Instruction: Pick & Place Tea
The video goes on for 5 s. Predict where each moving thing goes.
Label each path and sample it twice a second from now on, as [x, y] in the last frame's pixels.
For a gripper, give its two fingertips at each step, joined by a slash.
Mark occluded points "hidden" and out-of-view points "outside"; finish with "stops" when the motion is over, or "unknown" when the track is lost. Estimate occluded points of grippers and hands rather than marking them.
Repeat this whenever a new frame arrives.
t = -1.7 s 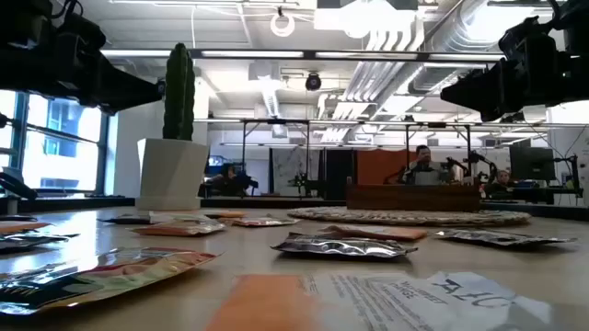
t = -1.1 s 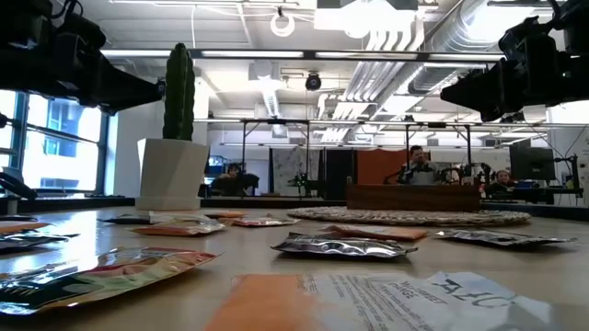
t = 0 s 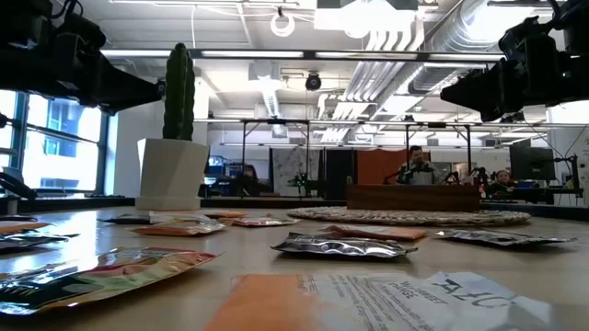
robot's left gripper: [161, 97]/[158, 91] [161, 97]/[158, 91] [161, 97]/[158, 91] [161, 97]/[158, 91] [161, 97]/[158, 91] [161, 98]/[158, 89] [160, 95]/[155, 84] [159, 93]/[153, 81] [163, 85]/[160, 70] [162, 57]/[156, 40] [162, 62]/[157, 46]
robot's right gripper: [441, 94]/[440, 96] [441, 94]/[440, 97] [441, 94]/[440, 97] [441, 94]/[440, 96] [441, 93]/[439, 96] [439, 96]/[439, 99] [438, 90]/[439, 92] [438, 80]/[439, 82] [428, 50]/[422, 58] [391, 122]/[371, 131] [350, 235]/[332, 230]

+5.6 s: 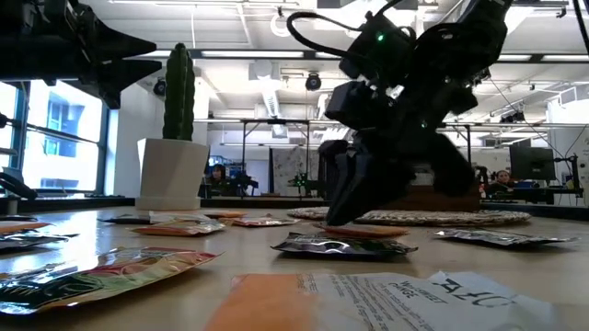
orange and white tea packet: [362, 230] [371, 143] [379, 144] [369, 167] [368, 176] [367, 183] stops
robot's right gripper: [333, 223]/[331, 222] [381, 89]/[381, 89] [382, 130]/[382, 130] [368, 153]/[368, 153] [365, 161]/[365, 161] [365, 164]/[368, 158] [366, 155]/[369, 148] [306, 102]/[307, 100] [234, 125]/[234, 122] [202, 188]/[204, 184] [211, 210]/[212, 206]

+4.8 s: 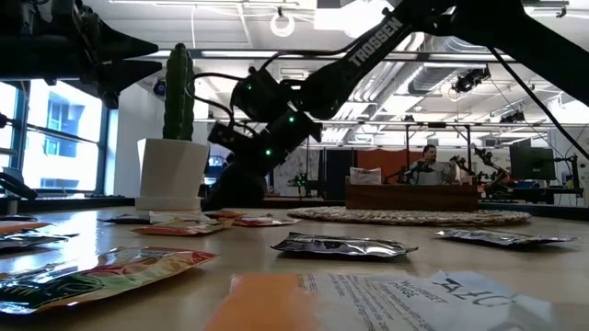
orange and white tea packet: [221, 214] [227, 213] [243, 214] [241, 214] [240, 213] [256, 193] [296, 143] [337, 94] [373, 126] [372, 157] [369, 171]
robot's left gripper: [163, 63]/[159, 47] [163, 64]/[159, 48] [163, 66]/[159, 50] [163, 68]/[159, 52] [163, 69]/[159, 52] [163, 68]/[159, 52] [163, 72]/[159, 56] [162, 86]/[159, 69] [162, 85]/[159, 66] [163, 88]/[161, 70] [163, 88]/[161, 70]
robot's right gripper: [206, 207]/[207, 203] [225, 219]/[226, 218] [229, 196]/[229, 196] [222, 188]/[222, 185] [229, 206]/[234, 202] [235, 220]/[237, 219] [251, 172]/[251, 172] [328, 84]/[328, 84] [378, 111]/[378, 111] [378, 141]/[378, 141] [374, 154]/[374, 154]

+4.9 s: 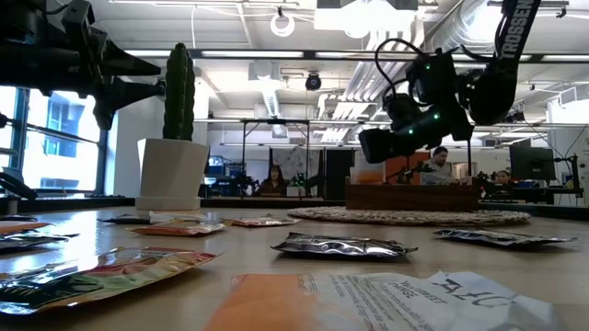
orange and white tea packet: [369, 170] [366, 176] [367, 187] stops
orange and white tea packet: [15, 226] [15, 226] [15, 226] [15, 226] [15, 226] [13, 225] [11, 224] [10, 223] [84, 183] [177, 134] [216, 124]
robot's left gripper: [163, 88]/[161, 70] [163, 87]/[161, 70] [163, 87]/[161, 70] [166, 96]/[160, 77] [193, 105]/[187, 87] [79, 125]/[92, 106] outside outside outside [159, 136]/[159, 136] [245, 98]/[245, 98]
robot's right gripper: [376, 152]/[376, 152] [370, 155]/[374, 154] [360, 141]/[367, 140] [308, 71]/[311, 72] [300, 86]/[302, 86] [302, 93]/[303, 92] [302, 95]/[304, 94] [302, 94]/[304, 94] [302, 94]/[304, 93] [298, 82]/[300, 88] [296, 73]/[298, 81]

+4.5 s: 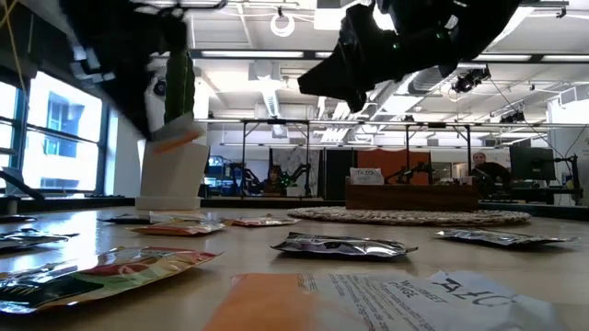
orange and white tea packet: [177, 134] [216, 124] [255, 113] [287, 106] [293, 112] [306, 132] [343, 152] [356, 162] [356, 171] [358, 179] [360, 186]
robot's left gripper: [159, 136]/[159, 136] [245, 98]/[245, 98] [263, 112]/[263, 112] [270, 107]/[270, 107] [271, 106]/[271, 106] [268, 104]/[275, 108] [268, 106]/[276, 109] [269, 106]/[277, 109] [274, 103]/[282, 105] stops
robot's right gripper: [298, 82]/[300, 88] [296, 73]/[298, 81] [290, 80]/[292, 87] [288, 80]/[290, 87] [290, 88]/[290, 88] [305, 108]/[305, 108] [347, 136]/[347, 136] [351, 144]/[351, 144] [349, 155]/[349, 155] [355, 154]/[361, 152] [348, 115]/[353, 114]

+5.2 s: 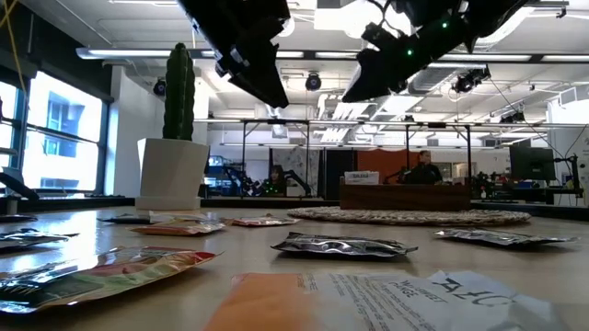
orange and white tea packet: [370, 304] [370, 304] [370, 304] [370, 304] [370, 304] [370, 304] [370, 304] [346, 301] [285, 292] [321, 243] [327, 209]
dark shiny foil tea packet: [343, 246] [343, 246] [343, 246] [343, 246] [343, 246] [343, 246] [343, 246] [343, 246] [343, 246] [372, 238] [382, 235]
robot's left gripper: [279, 105]/[287, 105] [300, 91]/[309, 85] [302, 90]/[311, 83] [302, 90]/[311, 84] [311, 80]/[320, 74] [316, 82]/[324, 76] [308, 74]/[317, 61] [308, 74]/[317, 59] [308, 73]/[315, 55] [275, 90]/[273, 62] [314, 103]/[304, 77]
robot's right gripper: [343, 101]/[346, 101] [335, 87]/[336, 90] [356, 90]/[354, 94] [361, 74]/[347, 85] [333, 109]/[325, 112] [407, 59]/[374, 78] [550, 159]/[446, 158] [469, 306]/[385, 263] outside [388, 204]/[387, 203] [367, 161]/[367, 161]

